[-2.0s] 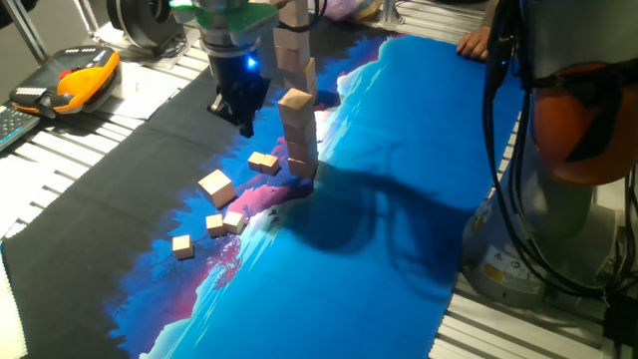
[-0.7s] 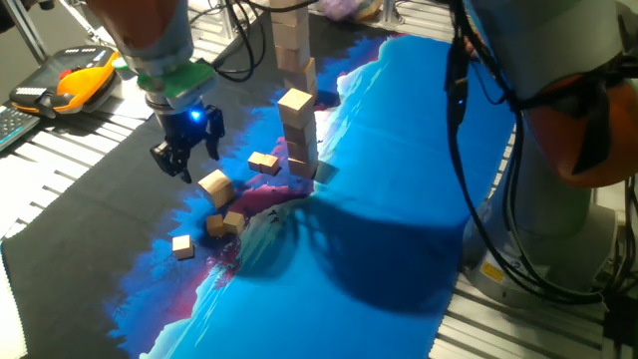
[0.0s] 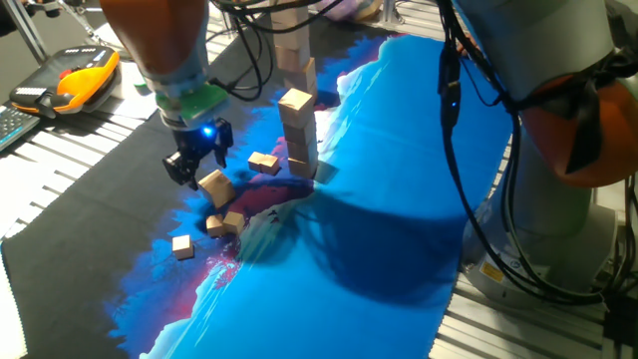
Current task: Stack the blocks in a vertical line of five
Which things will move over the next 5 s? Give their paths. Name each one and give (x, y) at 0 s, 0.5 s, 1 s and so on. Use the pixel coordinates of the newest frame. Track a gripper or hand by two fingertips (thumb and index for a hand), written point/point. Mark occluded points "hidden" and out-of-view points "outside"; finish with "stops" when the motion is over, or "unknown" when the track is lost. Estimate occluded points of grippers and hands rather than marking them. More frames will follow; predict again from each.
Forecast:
large wooden block: (216, 188) (217, 188) (218, 188) (222, 183) (227, 175) (244, 157) (239, 138) (233, 128) (238, 99) (245, 64) (245, 64)
wooden cube: (296, 108) (296, 108) (296, 108) (296, 108) (296, 108) (296, 108) (292, 104) (271, 87) (250, 80) (229, 76) (230, 76)
wooden cube: (299, 129) (299, 129) (299, 129) (299, 129) (299, 129) (299, 129) (295, 124) (275, 107) (255, 99) (235, 95) (236, 95)
wooden cube: (302, 148) (302, 148) (302, 148) (302, 148) (302, 148) (302, 148) (298, 143) (278, 125) (258, 117) (239, 112) (240, 112)
wooden cube: (303, 165) (303, 165) (303, 165) (303, 165) (303, 165) (303, 165) (300, 160) (280, 141) (261, 133) (242, 128) (243, 128)
human hand: (458, 49)/(463, 55) (458, 48)/(463, 55) (458, 48)/(463, 55) (427, 62)/(432, 75) (374, 86)/(379, 108) (325, 124)/(324, 153) (312, 138)/(303, 163) (291, 125)/(279, 145) (272, 118)/(259, 137) (255, 114)/(240, 133) (343, 75)/(342, 90)
gripper: (195, 186)/(221, 166) (200, 189)/(226, 169) (201, 192)/(227, 172) (206, 191)/(223, 177) (208, 178)/(225, 163) (234, 156)/(250, 142) (223, 138)/(242, 124) (219, 128)/(240, 115) (233, 89)/(252, 79) (233, 60)/(252, 52) (234, 62)/(254, 53)

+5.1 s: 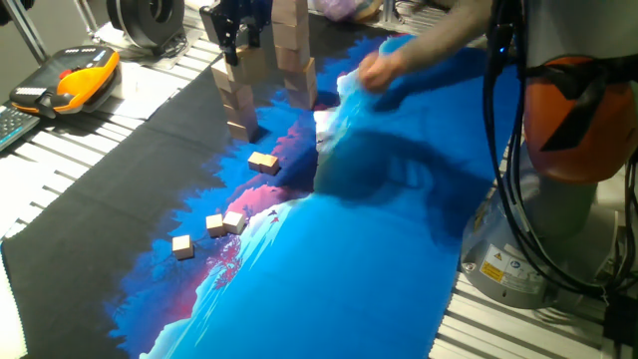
large wooden block: (245, 64) (242, 58) (235, 53) (223, 50) (214, 51) (211, 42) (217, 46) (223, 51) stops
human hand: (361, 68)/(362, 82) (422, 57)/(424, 67) (459, 51)/(462, 59) (461, 51)/(465, 60) (466, 51)/(470, 61) (456, 48)/(461, 59) (460, 50)/(463, 61) (466, 51)/(470, 61) stops
gripper: (234, 62)/(254, 53) (235, 62)/(253, 51) (222, 50)/(240, 39) (205, 47)/(223, 38) (201, 49)/(221, 39) (198, 39)/(215, 29) (207, 44)/(224, 34) (212, 47)/(228, 36) stops

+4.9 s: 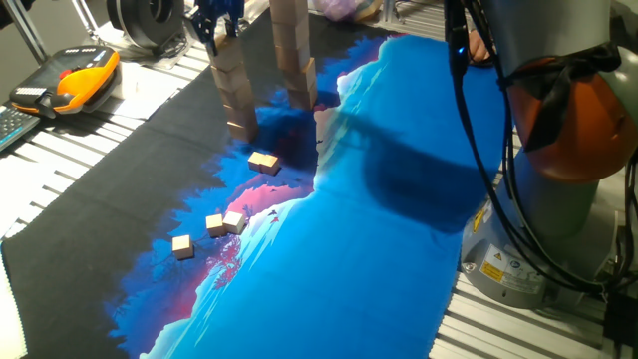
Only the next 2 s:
gripper: (214, 51)/(231, 40) (210, 51)/(234, 36) (201, 39)/(228, 24) (201, 37)/(220, 26) (211, 49)/(215, 46)

